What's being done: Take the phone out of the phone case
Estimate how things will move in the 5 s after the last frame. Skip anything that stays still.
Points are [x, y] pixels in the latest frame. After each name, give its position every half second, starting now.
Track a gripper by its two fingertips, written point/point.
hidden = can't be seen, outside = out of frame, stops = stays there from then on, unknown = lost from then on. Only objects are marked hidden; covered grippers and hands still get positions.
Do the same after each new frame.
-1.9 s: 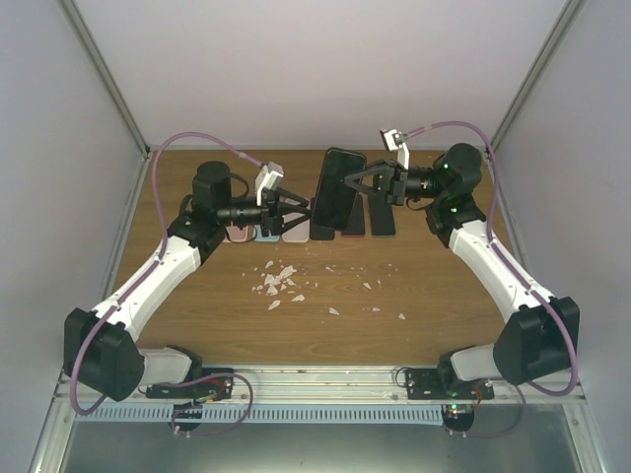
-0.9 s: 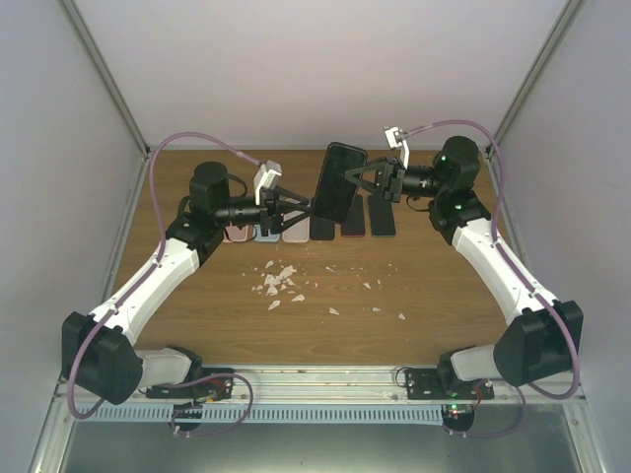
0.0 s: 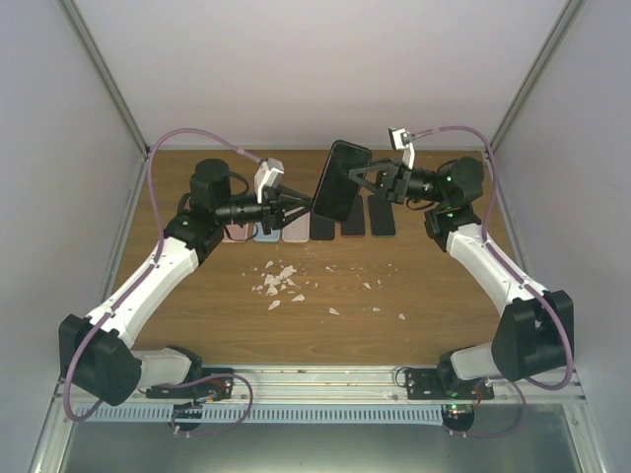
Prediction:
black phone case: [341, 180] [339, 187] [330, 194] [321, 201] [315, 207] [311, 213] [300, 207] [292, 211] [290, 212] stops
purple phone with black screen: [341, 180] [339, 187] [330, 194] [321, 201] [315, 207] [311, 213] [300, 207] [292, 210] [290, 211] stops
robot's left gripper: [308, 199]/[311, 205] [309, 206]/[311, 212] [310, 208]/[311, 214] [310, 211]/[310, 217] [308, 217]/[309, 221] [305, 226]/[305, 226] [293, 219]/[294, 218] [288, 223]/[289, 221] stops
robot's right gripper: [348, 174]/[348, 173] [345, 181]/[344, 179] [334, 189]/[333, 188] [325, 195]/[324, 193] [318, 200]/[317, 198] [319, 205]/[319, 205] [331, 190]/[334, 184] [306, 210]/[319, 188] [291, 233]/[301, 207] [289, 237]/[298, 213] [284, 230]/[293, 207]

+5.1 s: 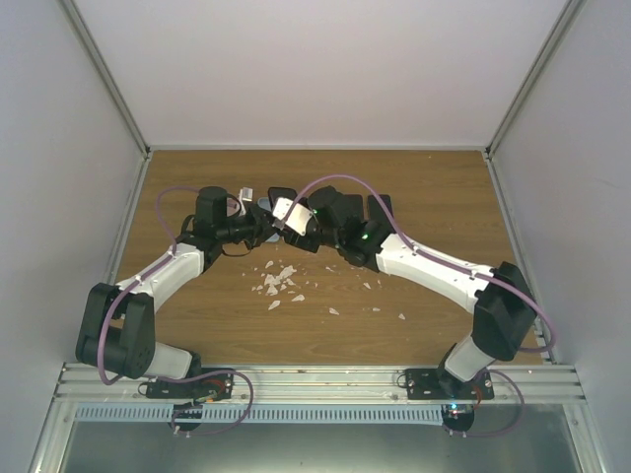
black phone case: [285, 212] [283, 213] [284, 210] [286, 208] [286, 207] [287, 208] [280, 207] [251, 194] [210, 188] [200, 207] [202, 217]
purple phone with black screen: [285, 211] [284, 212] [285, 208] [288, 205] [289, 204] [297, 195] [310, 184] [319, 179] [324, 177] stops
robot's left gripper: [285, 222]/[286, 219] [285, 222]/[286, 220] [285, 219]/[286, 217] [287, 215]/[288, 213] [288, 212]/[289, 209] [286, 220]/[287, 218] [279, 225]/[280, 223] [247, 204]/[249, 203] [205, 201]/[207, 201] [191, 219]/[193, 218] [198, 230]/[200, 229]
robot's right gripper: [283, 231]/[292, 208] [281, 228]/[291, 206] [285, 222]/[289, 210] [288, 216]/[291, 207] [292, 207]/[293, 204] [301, 195]/[302, 193] [319, 185]/[320, 182] [329, 181]/[331, 178] [333, 181]/[335, 179] stops

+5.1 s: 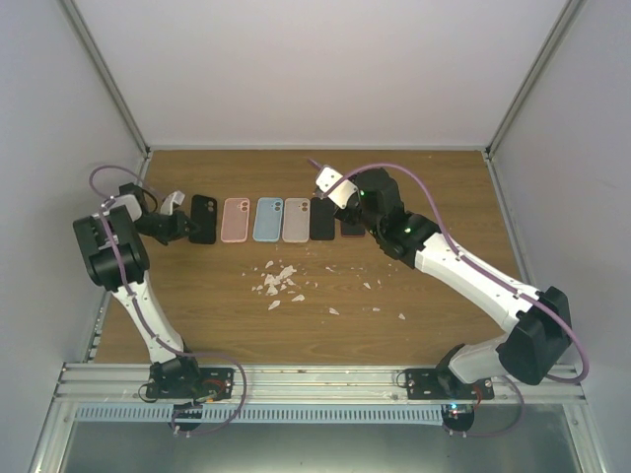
purple phone with black screen: [325, 177] [325, 177] [325, 178] [324, 174] [320, 155] [312, 160] [295, 177] [287, 179] [286, 182] stops
robot's left gripper: [199, 230]/[201, 230] [200, 232]/[204, 230] [187, 229]/[202, 226] [182, 199]/[202, 195] [221, 143]/[236, 138] [259, 167]/[260, 152] [270, 173]/[273, 157] [275, 179]/[277, 170] [275, 175]/[276, 173] [270, 175]/[270, 174] [268, 170]/[268, 170]
robot's right gripper: [335, 182]/[336, 179] [334, 182]/[336, 180] [334, 183]/[336, 180] [333, 182]/[334, 180] [329, 159]/[331, 156] [312, 171]/[313, 168] [292, 196]/[292, 194] [287, 201]/[287, 199] [286, 207]/[286, 201] [285, 226]/[286, 199] [286, 234]/[294, 194]

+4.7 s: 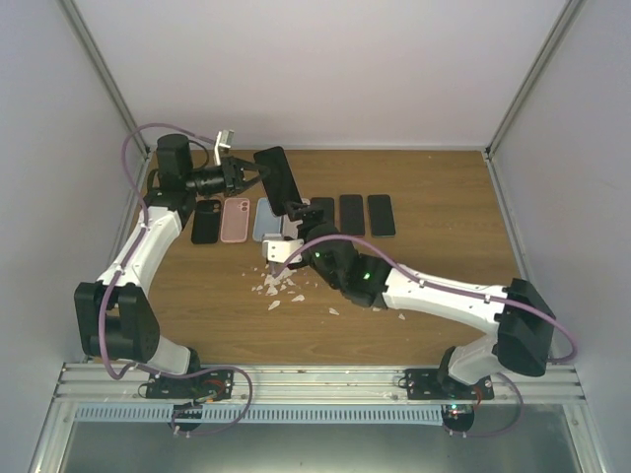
purple phone with black screen: [278, 181] [286, 185] [294, 188] [300, 190] [303, 188] [303, 186] [325, 182] [388, 180] [413, 195] [418, 208] [414, 208]
robot's left gripper: [268, 172]/[268, 171] [268, 169]/[269, 169] [280, 173]/[280, 174] [295, 182]/[295, 183] [295, 178]/[295, 179] [295, 174]/[295, 177] [294, 165]/[298, 181] [292, 164]/[299, 179] [290, 164]/[298, 178] [286, 168]/[295, 181] [284, 169]/[292, 182]
robot's right gripper: [285, 236]/[288, 202] [292, 224]/[305, 184] [308, 202]/[319, 175] [315, 200]/[319, 187] [315, 204]/[316, 198] [315, 201]/[315, 200] [336, 197]/[337, 195] [397, 190]/[399, 189] [425, 206]/[426, 206] [423, 219]/[425, 220] [420, 218]/[421, 218]

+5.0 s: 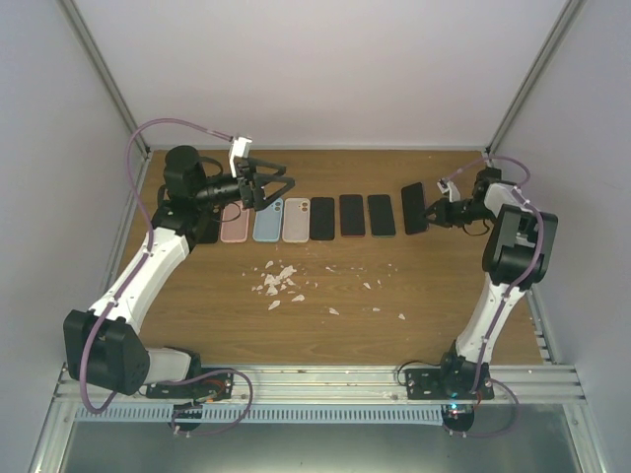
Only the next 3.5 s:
robot's left gripper: [284, 169]/[292, 182] [283, 168]/[291, 181] [282, 167]/[291, 180] [282, 167]/[291, 179] [282, 167]/[291, 178] [278, 166]/[289, 177] [249, 145]/[264, 149] [195, 153]/[223, 158]
robot's right gripper: [420, 218]/[421, 218] [420, 220]/[422, 221] [419, 217]/[423, 220] [418, 220]/[424, 224] [418, 220]/[427, 225] [418, 214]/[435, 220] [432, 178]/[452, 179] [435, 173]/[458, 168]

